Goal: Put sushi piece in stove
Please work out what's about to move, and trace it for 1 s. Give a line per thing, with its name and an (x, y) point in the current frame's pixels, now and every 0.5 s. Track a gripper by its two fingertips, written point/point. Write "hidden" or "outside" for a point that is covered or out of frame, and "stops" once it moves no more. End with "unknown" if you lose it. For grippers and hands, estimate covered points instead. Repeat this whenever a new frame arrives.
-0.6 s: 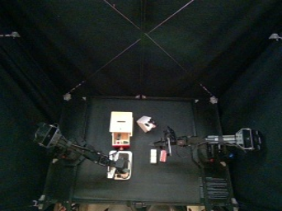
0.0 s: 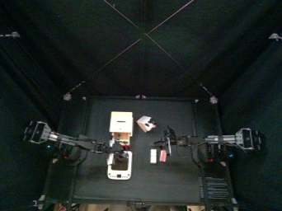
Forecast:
left gripper: (127, 158)/(128, 155) (119, 137)/(119, 136) (121, 139)/(121, 137)

